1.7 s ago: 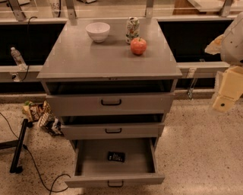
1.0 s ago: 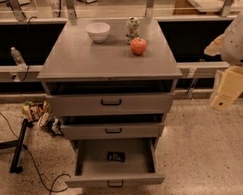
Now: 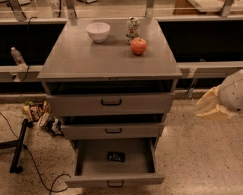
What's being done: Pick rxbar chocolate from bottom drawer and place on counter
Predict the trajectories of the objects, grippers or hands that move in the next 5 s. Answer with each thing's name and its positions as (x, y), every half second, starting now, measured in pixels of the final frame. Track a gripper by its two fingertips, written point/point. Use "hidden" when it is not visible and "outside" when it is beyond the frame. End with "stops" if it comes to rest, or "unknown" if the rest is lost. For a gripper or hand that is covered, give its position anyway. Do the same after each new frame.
robot gripper: (195, 107)/(195, 113) (186, 110)/(186, 115) (178, 112)/(178, 117) (167, 113)/(167, 127) (155, 110)/(153, 152) (157, 115)/(158, 159) (161, 123)/(161, 167) (163, 130)/(161, 173) (162, 131)/(157, 172) (160, 133)/(152, 170) (154, 135)/(144, 169)

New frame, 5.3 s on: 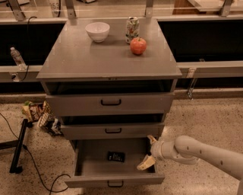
robot gripper: (148, 136)/(138, 168) (146, 137)/(136, 168) (141, 140)/(131, 169) (134, 141)/(123, 167) (129, 141)/(118, 166) (125, 140)/(114, 165) (122, 139)/(111, 164) (120, 142)/(112, 168) (120, 144)/(113, 170) (120, 143)/(113, 170) (118, 144)/(111, 166)

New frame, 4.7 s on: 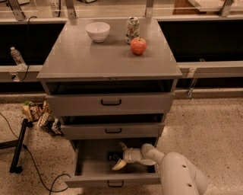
robot gripper: (120, 143)/(113, 169) (117, 144)/(111, 165) (113, 149)/(110, 160) (112, 154)/(112, 156) (116, 154)/(116, 155) (119, 153)/(119, 154) (120, 150)/(119, 155) (121, 145)/(119, 159) (122, 143)/(119, 166) (122, 144)/(120, 171) (121, 145)/(118, 168)

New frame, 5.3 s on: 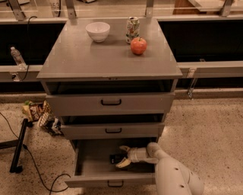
robot gripper: (120, 147)/(117, 166) (115, 152)/(113, 161) (114, 155)/(114, 157) (116, 152)/(116, 154) (118, 150)/(118, 152) (119, 151)/(119, 153) (120, 153)/(120, 156) (122, 145)/(123, 168) (121, 144)/(122, 172) (119, 145)/(120, 172) (119, 145)/(119, 172)

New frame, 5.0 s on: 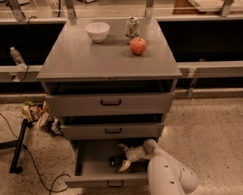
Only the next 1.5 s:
robot gripper: (119, 145)/(119, 172) (125, 144)/(123, 166) (132, 150)/(130, 159) (141, 166)/(140, 169)

